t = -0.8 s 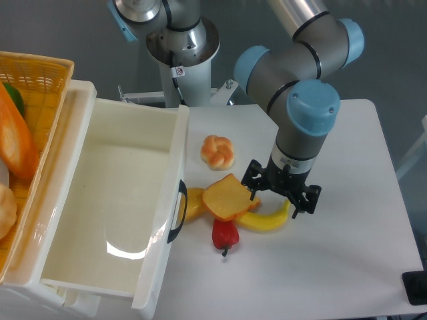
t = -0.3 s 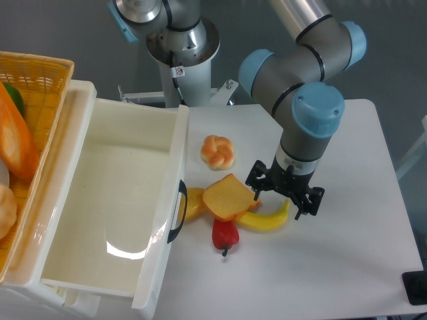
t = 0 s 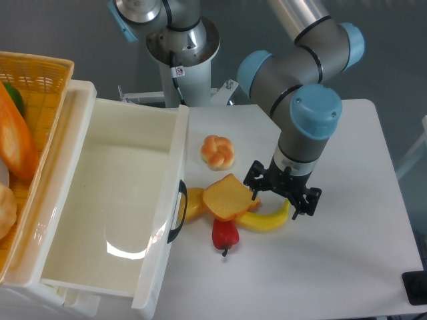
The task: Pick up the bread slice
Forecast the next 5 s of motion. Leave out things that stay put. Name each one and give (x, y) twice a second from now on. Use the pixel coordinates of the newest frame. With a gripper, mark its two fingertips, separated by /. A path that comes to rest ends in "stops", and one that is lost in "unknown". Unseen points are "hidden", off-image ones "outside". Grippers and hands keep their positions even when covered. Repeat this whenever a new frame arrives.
gripper: (293, 215)/(256, 197) (283, 215)/(248, 198) (269, 221)/(237, 199) (250, 216)/(226, 189) (243, 220)/(220, 192) (239, 223)/(217, 195) (238, 222)/(216, 194) (236, 222)/(217, 196) (229, 215)/(223, 207) (227, 212)/(227, 212) (239, 213)/(239, 213)

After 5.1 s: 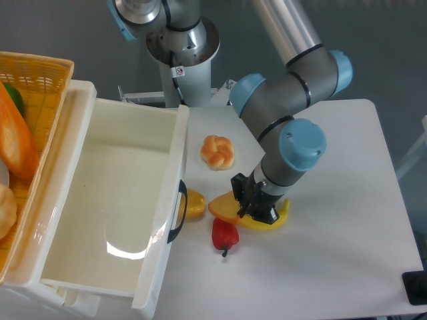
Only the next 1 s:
bread slice: (235, 207) (242, 197) (248, 173)
gripper: (242, 214)/(242, 214) (252, 202)/(252, 202) (256, 179)/(256, 179)

